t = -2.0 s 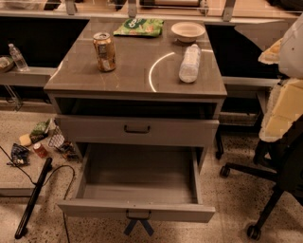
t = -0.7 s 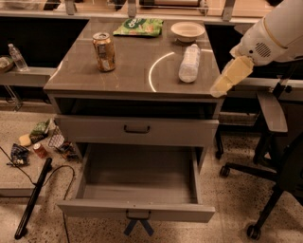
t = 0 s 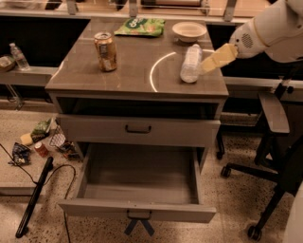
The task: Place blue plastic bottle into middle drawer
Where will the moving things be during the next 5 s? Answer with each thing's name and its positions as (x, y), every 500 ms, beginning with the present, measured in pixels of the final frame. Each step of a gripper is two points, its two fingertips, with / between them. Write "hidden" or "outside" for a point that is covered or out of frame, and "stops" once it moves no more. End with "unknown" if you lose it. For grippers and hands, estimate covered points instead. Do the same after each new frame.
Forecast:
clear plastic bottle with blue and white label: (190, 64) (190, 64) (190, 64) (190, 64) (190, 64) (190, 64) (192, 64) (195, 64) (198, 68) (201, 72) (200, 70)
white robot gripper with yellow fingers: (199, 72)/(232, 46) (196, 71)/(229, 47) (190, 67)/(226, 47) (183, 64)/(224, 50) (176, 61)/(221, 53) (172, 61)/(216, 57) (176, 65)/(206, 62) (182, 68)/(205, 64) (188, 73)/(205, 65) (194, 78)/(205, 67) (196, 77)/(204, 65)

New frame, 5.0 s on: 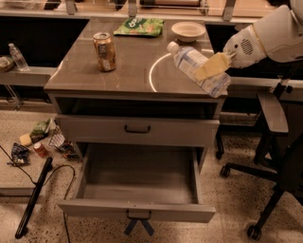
clear plastic bottle with blue and white label: (200, 70) (205, 84) (208, 114) (194, 150) (178, 173) (170, 173) (161, 172) (155, 172) (149, 177) (145, 181) (143, 190)
white robot gripper with yellow fingers: (196, 77)/(204, 65) (197, 89)/(206, 77) (198, 117)/(206, 104) (186, 155)/(195, 143) (172, 178)/(181, 167) (165, 180)/(174, 170) (157, 182)/(167, 172) (151, 182)/(161, 173) (146, 188)/(157, 178) (142, 192)/(153, 182) (137, 194)/(146, 185)

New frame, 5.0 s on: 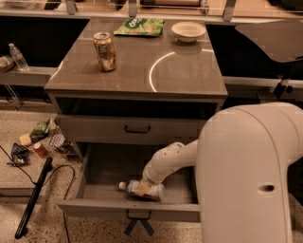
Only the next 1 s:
white robot gripper with yellow fingers: (137, 194)/(146, 185) (134, 192)/(156, 174) (139, 179)/(162, 165)

